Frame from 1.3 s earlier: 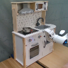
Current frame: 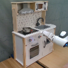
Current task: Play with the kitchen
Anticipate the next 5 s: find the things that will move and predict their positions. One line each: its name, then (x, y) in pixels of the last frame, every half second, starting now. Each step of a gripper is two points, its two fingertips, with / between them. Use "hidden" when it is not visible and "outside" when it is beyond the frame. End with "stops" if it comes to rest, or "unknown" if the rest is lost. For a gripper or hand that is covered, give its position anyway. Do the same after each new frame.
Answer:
gripper: (41, 32)/(43, 35) (39, 34)/(42, 36) (37, 36)/(40, 37) (37, 37)/(39, 39) (36, 37)/(38, 40) (36, 37)/(37, 40) (35, 37)/(36, 41) (33, 38)/(34, 42) (31, 38)/(31, 42) (29, 39)/(30, 43) (30, 41)/(30, 41)

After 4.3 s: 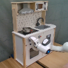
gripper: (29, 39)/(30, 44) (29, 39)/(30, 42) (29, 40)/(29, 40) (29, 41)/(29, 41) (30, 41)/(30, 41) (30, 41)/(30, 41) (30, 41)/(30, 41) (30, 41)/(30, 41) (30, 41)/(30, 41) (30, 41)/(30, 41) (27, 42)/(32, 40)

